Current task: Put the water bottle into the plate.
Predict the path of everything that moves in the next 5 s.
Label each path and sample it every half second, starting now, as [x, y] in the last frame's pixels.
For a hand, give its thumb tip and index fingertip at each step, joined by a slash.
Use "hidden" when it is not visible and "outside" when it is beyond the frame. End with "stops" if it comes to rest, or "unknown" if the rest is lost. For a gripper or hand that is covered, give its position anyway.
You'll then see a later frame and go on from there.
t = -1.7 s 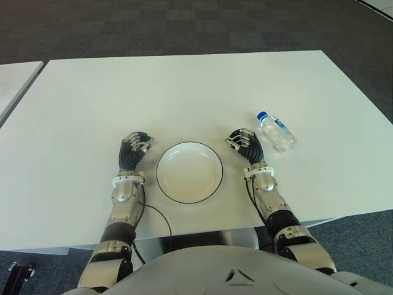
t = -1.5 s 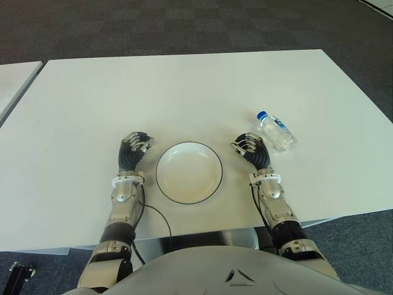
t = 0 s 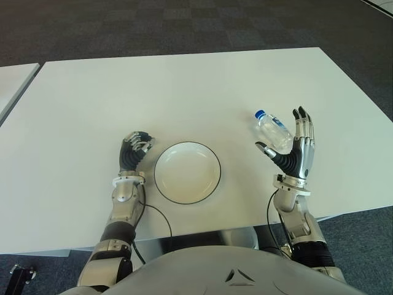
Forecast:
clear water bottle with blue cap: [274, 130] [274, 130] [274, 130] [275, 130] [274, 127] [272, 124] [271, 120] [270, 120] [269, 120] [269, 119] [266, 115]
right robot hand: [256, 143]/[294, 110] [256, 138]/[289, 112] [256, 134]/[284, 113] [256, 129]/[280, 113] [257, 130]/[280, 113] [257, 130]/[281, 114] [257, 128]/[282, 114] [258, 130]/[282, 113] [257, 130]/[281, 113] [257, 130]/[280, 112] [255, 127]/[277, 110]

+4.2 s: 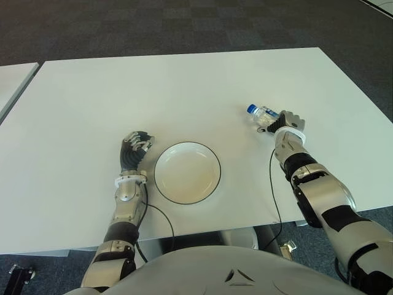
clear water bottle with blue cap: [269, 120] [268, 119] [265, 112] [249, 105] [233, 98] [210, 111] [189, 139] [188, 162] [190, 170] [192, 177] [193, 179]
right robot hand: [257, 130]/[281, 112] [257, 130]/[279, 112] [253, 125]/[276, 108] [238, 120]/[260, 98] [223, 116]/[244, 88] [206, 130]/[219, 97] [193, 157]/[196, 122] [198, 177]/[193, 143] [203, 183]/[195, 151] [207, 189]/[194, 158] [207, 191]/[187, 162]

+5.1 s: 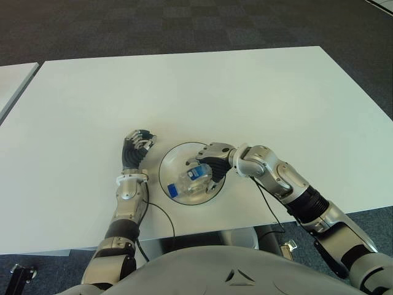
right robot hand: [207, 192]/[186, 163] [191, 186]/[174, 158] [187, 184]/[171, 155] [186, 179]/[171, 143] [186, 173]/[172, 131] [193, 158]/[189, 110] [208, 144]/[218, 95] [219, 137]/[239, 95] [225, 139]/[243, 113] [235, 137]/[255, 119] [238, 125]/[255, 114]

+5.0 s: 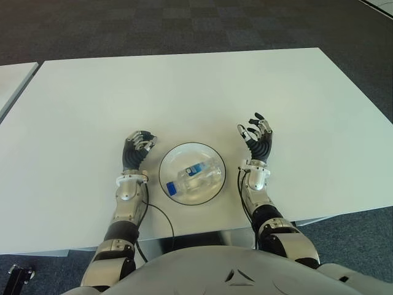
right robot hand: [238, 125]/[255, 114] [234, 125]/[248, 114] [227, 127]/[238, 118] [223, 131]/[230, 122] [222, 134]/[229, 125] [225, 134]/[232, 126] [233, 130]/[239, 123] [238, 125]/[245, 121] [237, 124]/[244, 121] [232, 126]/[237, 123] [226, 128]/[230, 126]

